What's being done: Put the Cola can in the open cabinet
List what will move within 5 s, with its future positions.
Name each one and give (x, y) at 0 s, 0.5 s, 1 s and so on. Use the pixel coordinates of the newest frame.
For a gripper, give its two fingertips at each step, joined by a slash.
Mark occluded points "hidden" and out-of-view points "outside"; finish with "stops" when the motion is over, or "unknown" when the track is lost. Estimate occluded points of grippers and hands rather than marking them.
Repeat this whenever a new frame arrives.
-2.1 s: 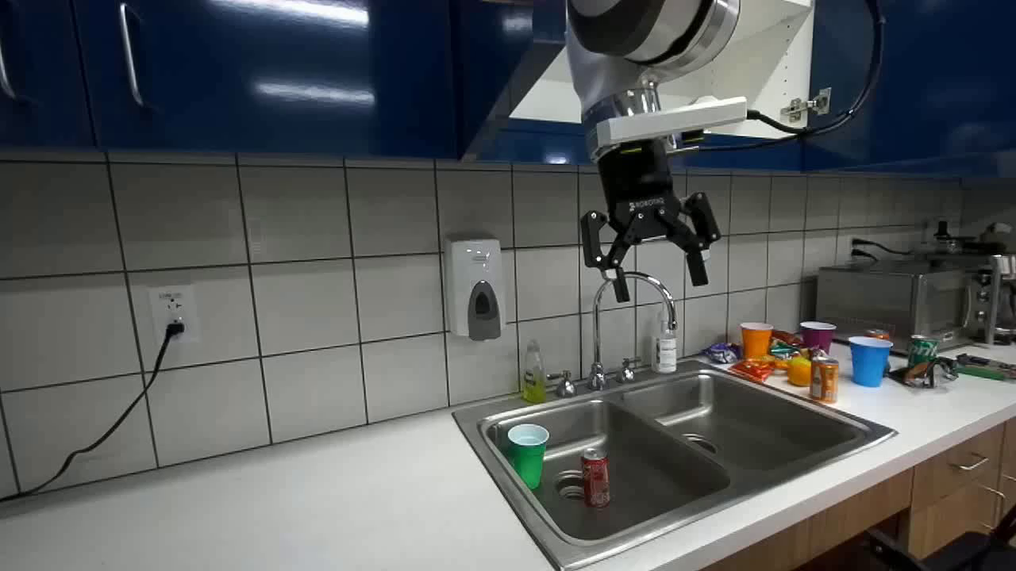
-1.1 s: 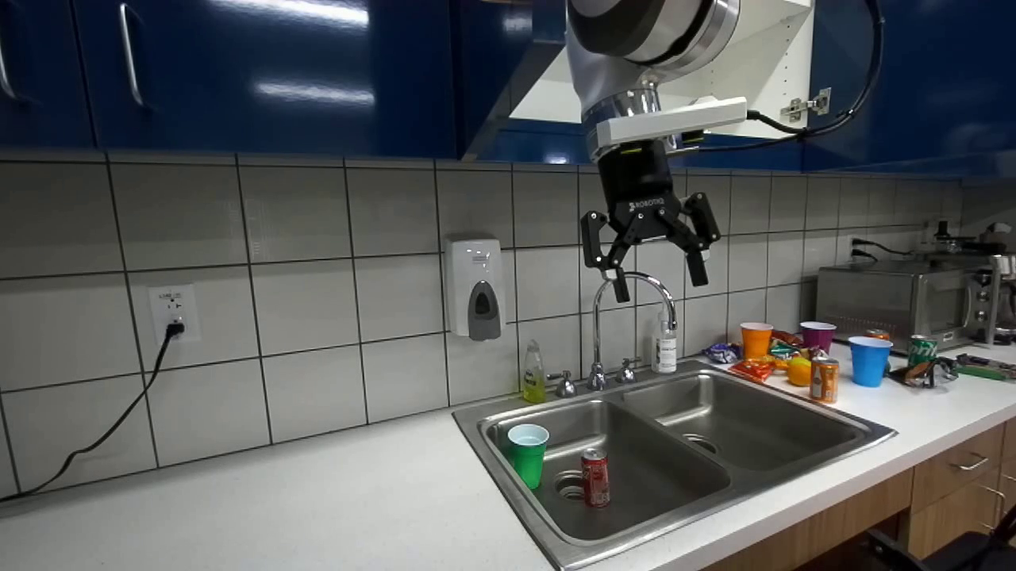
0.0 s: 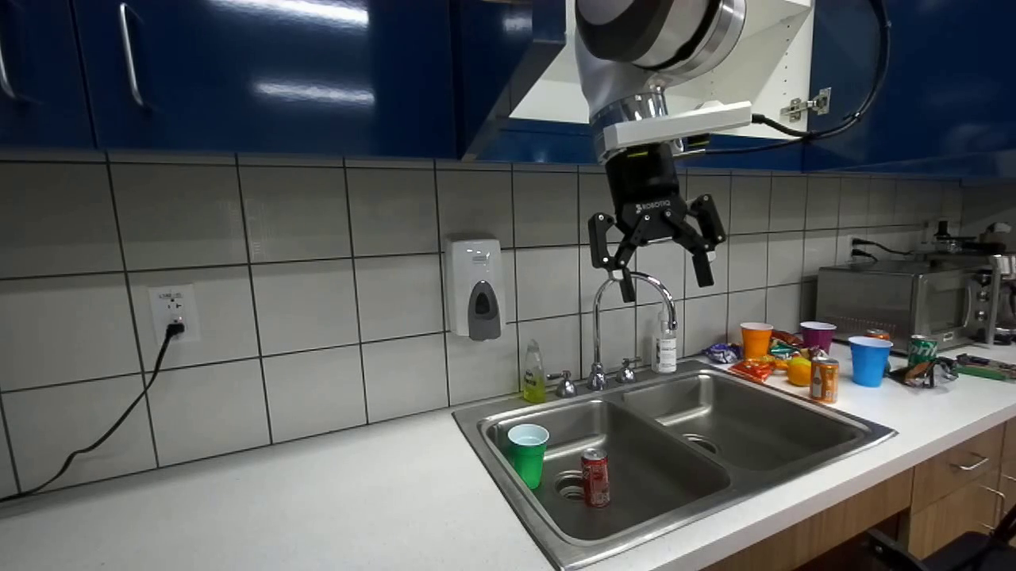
gripper: (701, 286)/(633, 301) (716, 293)/(652, 305) (720, 315)/(662, 325) (721, 339)/(666, 351) (721, 378)/(668, 389) (722, 409)/(669, 419) (712, 427)/(663, 437) (691, 432)/(645, 442) (669, 448)/(626, 460) (656, 466)/(614, 480) (655, 482)/(614, 497)

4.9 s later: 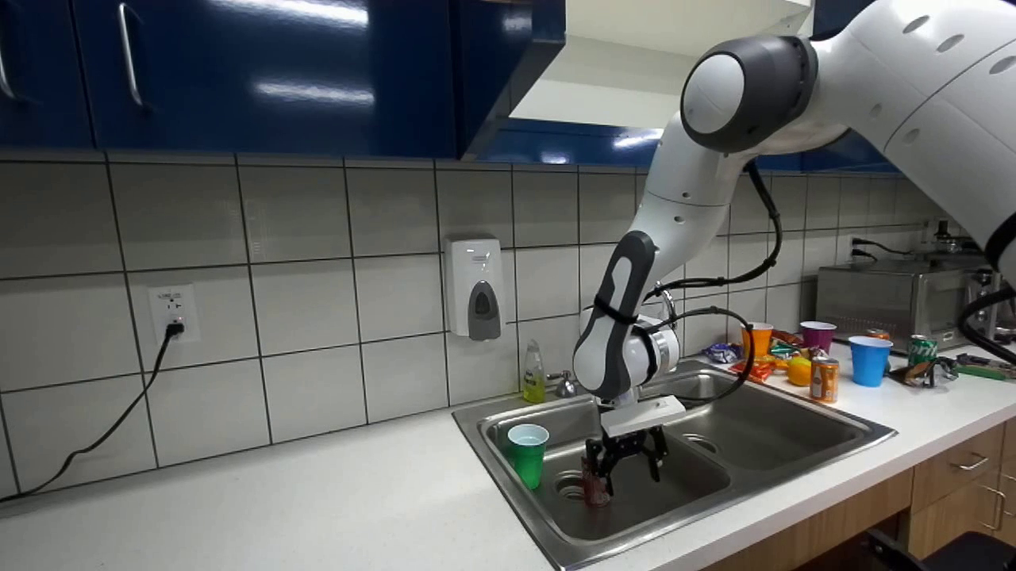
gripper: (654, 480)/(614, 494) (658, 490)/(617, 504) (645, 483)/(605, 496) (635, 476)/(595, 488) (634, 470)/(594, 480) (629, 466)/(590, 477) (627, 471)/(588, 481) (624, 471)/(585, 480) (618, 467)/(579, 477) stops

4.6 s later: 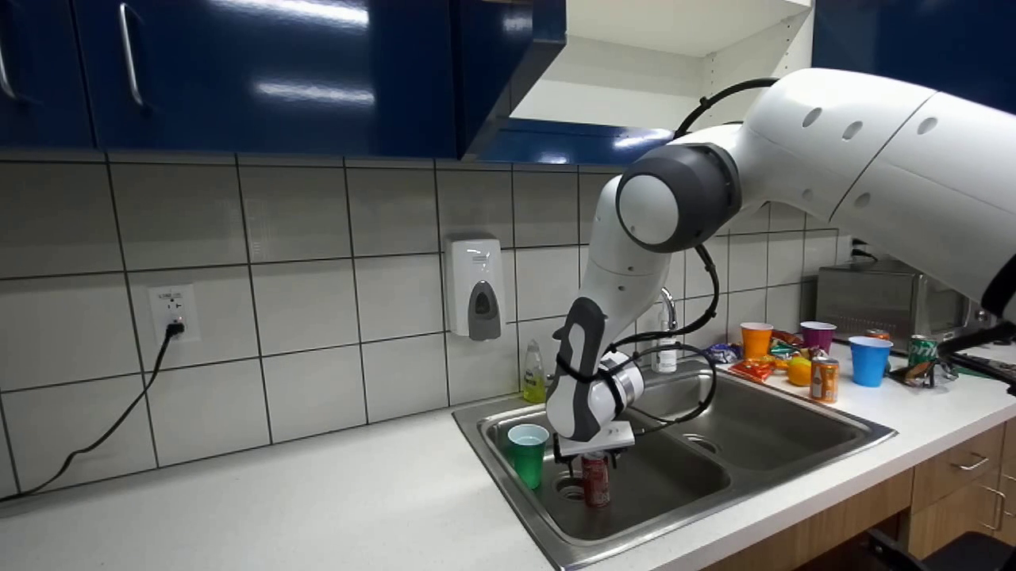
red cola can: (595, 477) (594, 477) (594, 477) (593, 477) (591, 467) (590, 449) (593, 437) (597, 445) (607, 449) (617, 453) (619, 445)
gripper: (613, 464)/(574, 473) (613, 462)/(575, 471) (607, 466)/(581, 472) (607, 467)/(581, 472) (604, 458)/(578, 464) (602, 435)/(575, 441) (605, 426)/(578, 434) (610, 432)/(582, 442) (618, 430)/(590, 441) (629, 436)/(600, 448) (637, 443)/(606, 455)

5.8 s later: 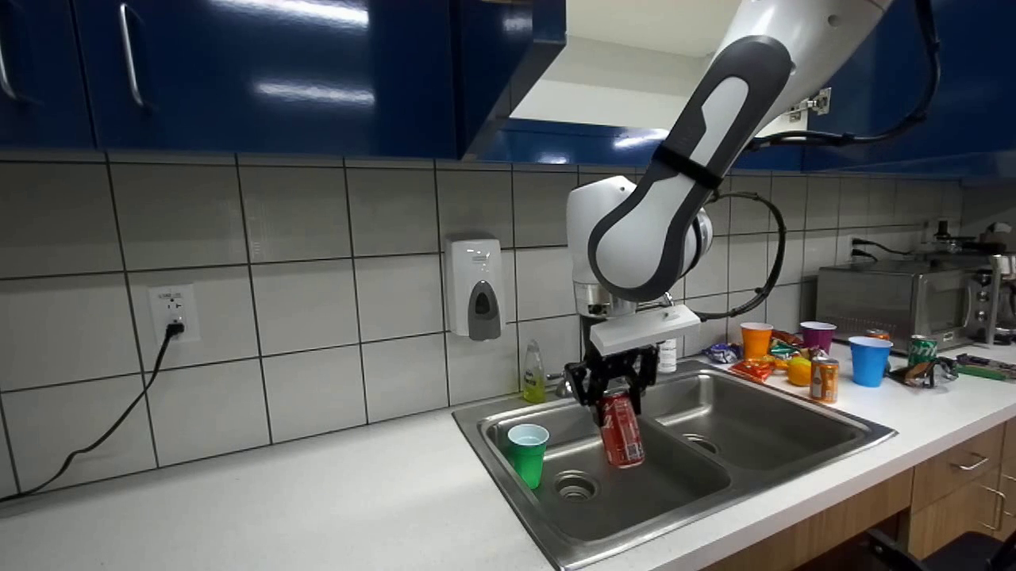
red cola can: (619, 428) (625, 403) (632, 373) (641, 344) (650, 318) (659, 291) (656, 254) (652, 216) (648, 184) (660, 162) (681, 149)
gripper: (632, 411)/(600, 423) (637, 387)/(605, 398) (647, 356)/(613, 366) (654, 330)/(618, 340) (667, 307)/(629, 317) (676, 276)/(637, 285) (675, 241)/(635, 249) (671, 202)/(630, 209) (670, 170)/(628, 177) (678, 149)/(635, 155) (703, 136)/(659, 143)

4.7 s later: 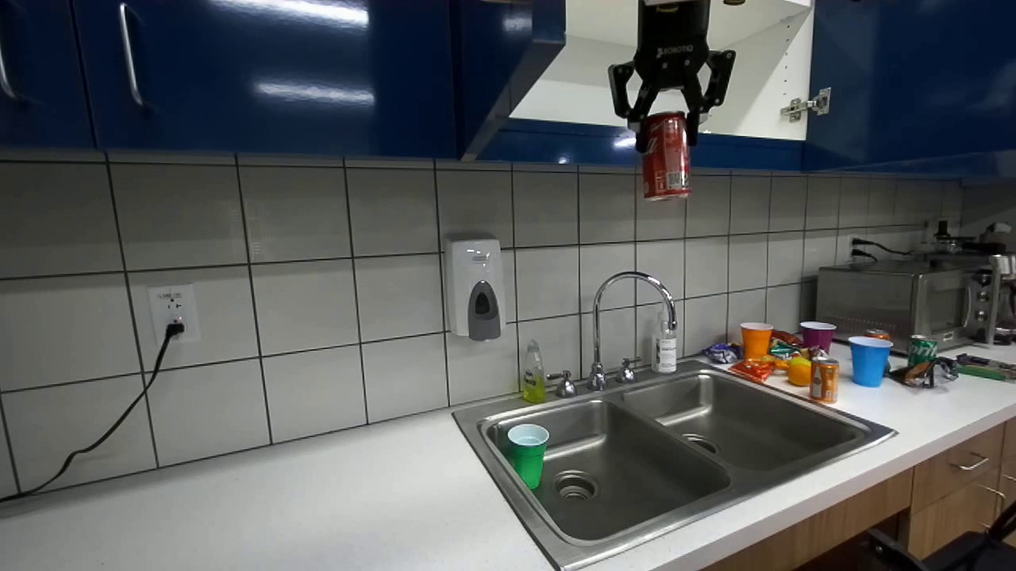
red cola can: (665, 155) (683, 144) (681, 126) (668, 107) (654, 89) (641, 76) (630, 68) (621, 62) (609, 63) (596, 67) (592, 70)
gripper: (687, 144)/(644, 150) (707, 132)/(663, 139) (706, 113)/(662, 119) (690, 94)/(647, 99) (675, 75)/(634, 80) (661, 64)/(621, 68) (651, 57)/(613, 61) (641, 51)/(604, 55) (627, 49)/(592, 52) (614, 56)/(580, 59) (611, 61)/(578, 64)

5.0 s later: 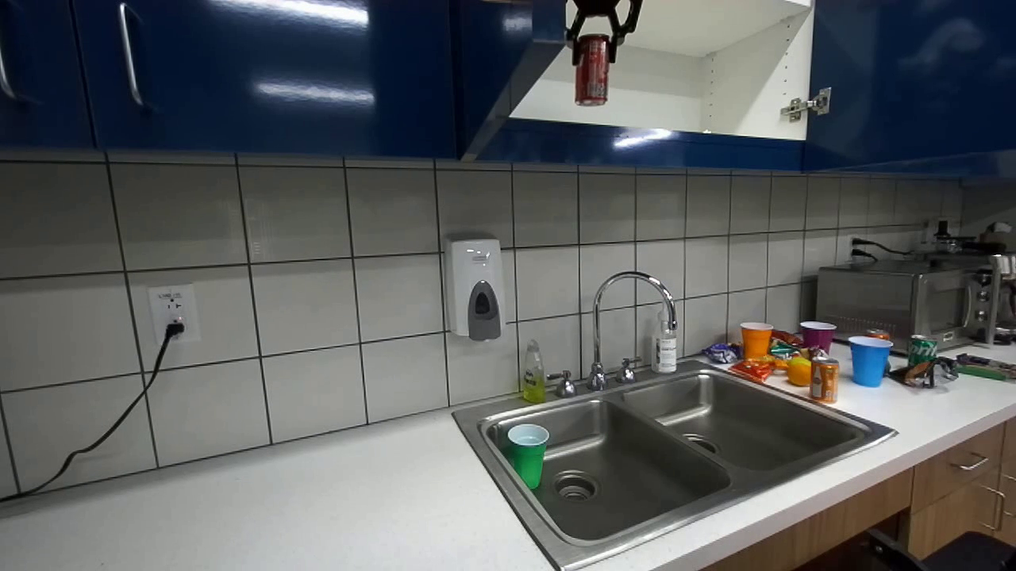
red cola can: (592, 70) (592, 73) (594, 76) (593, 84) (588, 94) stops
gripper: (611, 61)/(578, 64) (612, 64)/(579, 66) (613, 67)/(581, 69) (612, 75)/(581, 77) (606, 88)/(576, 89) (602, 91)/(572, 92) (602, 93)/(570, 94) (609, 100)/(565, 102) (605, 98)/(562, 101) (606, 96)/(562, 99) (615, 89)/(570, 92)

